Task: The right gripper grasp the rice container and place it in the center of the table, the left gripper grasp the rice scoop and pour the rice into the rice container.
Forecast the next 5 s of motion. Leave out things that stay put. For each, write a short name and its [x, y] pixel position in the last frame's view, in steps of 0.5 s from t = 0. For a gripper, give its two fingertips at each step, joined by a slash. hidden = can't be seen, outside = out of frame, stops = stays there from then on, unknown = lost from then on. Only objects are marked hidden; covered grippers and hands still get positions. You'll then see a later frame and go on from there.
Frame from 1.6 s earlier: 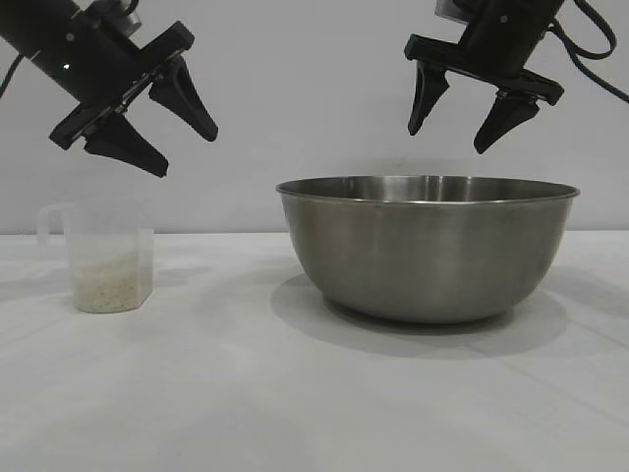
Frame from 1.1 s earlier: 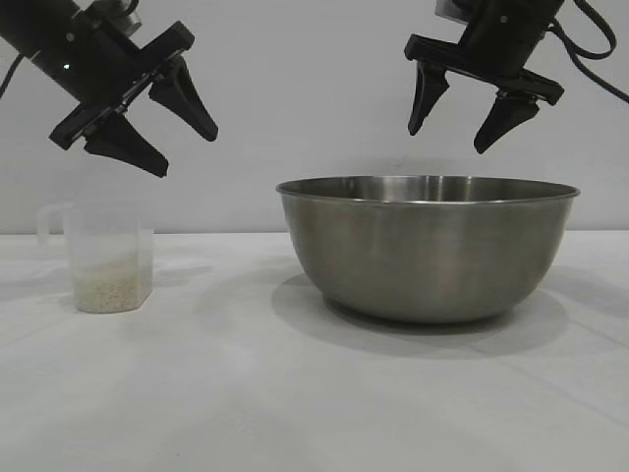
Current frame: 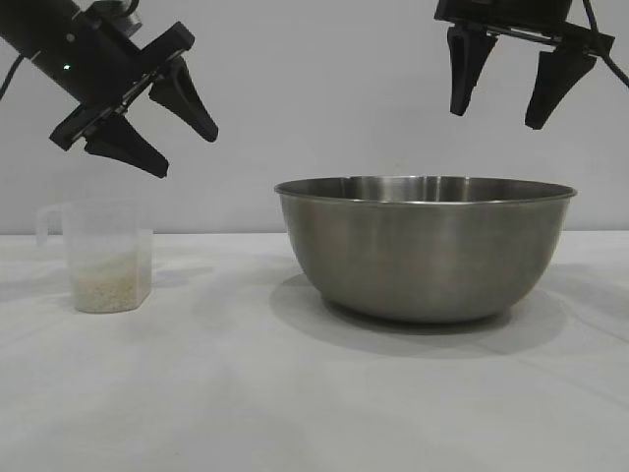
stainless steel bowl: [428, 246] [428, 246] [420, 246] [365, 250] [330, 253] stops
left gripper: [163, 174]/[214, 138] [163, 174]/[214, 138] [163, 174]/[214, 138] [163, 174]/[214, 138] [165, 174]/[215, 137] [166, 174]/[216, 137] [166, 174]/[216, 137] [166, 174]/[216, 137] [166, 174]/[216, 137] [166, 173]/[216, 136] [156, 152]/[207, 118]
right gripper: [457, 114]/[533, 128] [502, 173]/[558, 183] [534, 217]/[560, 223] [496, 226]/[504, 228] [441, 202]/[491, 208] [452, 122]/[530, 135] [499, 17]/[572, 37] outside outside outside outside

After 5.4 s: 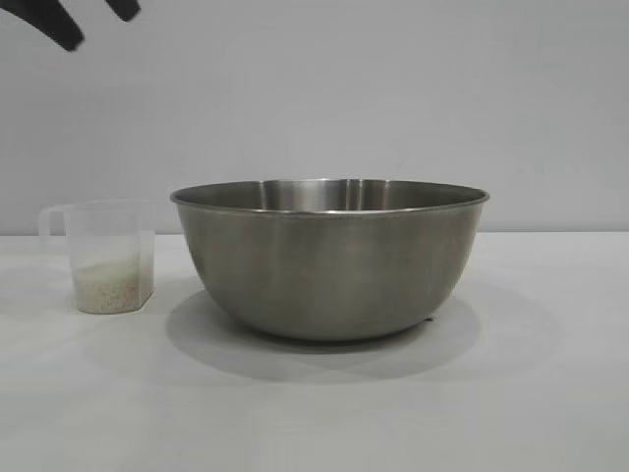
clear plastic measuring cup: [107, 256] [107, 256] [107, 256] [107, 256] [107, 256] [107, 256] [107, 256] [107, 256] [107, 256] [110, 256] [121, 237]
left gripper: [76, 47]/[133, 18] outside outside outside outside outside outside [37, 230]/[24, 198] [55, 225]/[55, 211] [71, 231]/[76, 220] [93, 210]/[99, 202]

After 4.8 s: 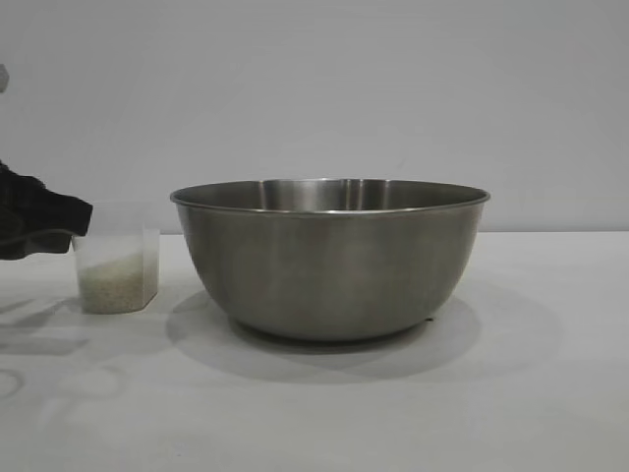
clear plastic measuring cup: [114, 256] [129, 217] [145, 178] [165, 140] [204, 110] [243, 79] [263, 72] [272, 77] [281, 80] [287, 76] [282, 69]
left gripper: [83, 227]/[88, 218] [105, 191]/[111, 184] [128, 155]/[133, 149] [156, 118]/[162, 112] [211, 74]/[217, 66] [265, 30]/[272, 20] [295, 23]/[302, 11] [311, 36]/[318, 22] [325, 47]/[333, 32] [333, 49]/[342, 34] [317, 30]/[323, 19]

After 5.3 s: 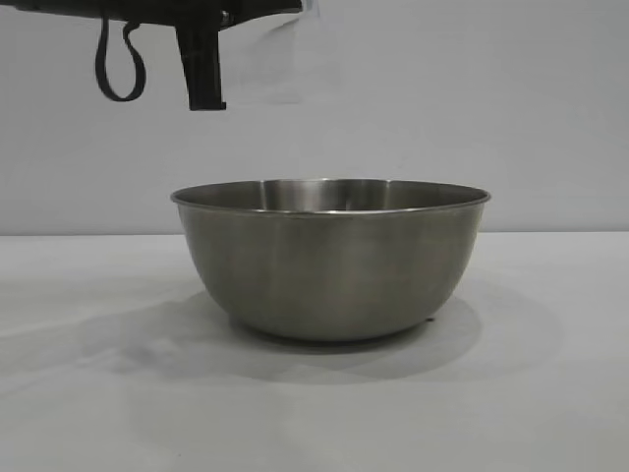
clear plastic measuring cup: [277, 59] [267, 50] [183, 91] [102, 180] [94, 248] [91, 262] [97, 261] stops
left gripper: [299, 8]/[302, 0] [246, 7]/[249, 2] [176, 66]/[181, 62] [102, 139]/[107, 134] [94, 212]/[100, 206] [89, 225]/[95, 219] [66, 247]/[40, 254] [8, 235]/[4, 238] [19, 219]/[3, 223] [40, 203]/[6, 209] [55, 178]/[8, 177]

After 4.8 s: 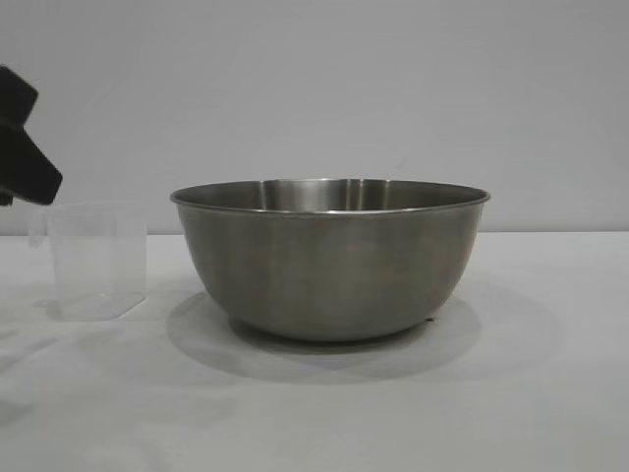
left gripper: [54, 192]/[8, 199] [56, 148]/[9, 131] outside outside outside outside outside outside outside outside outside

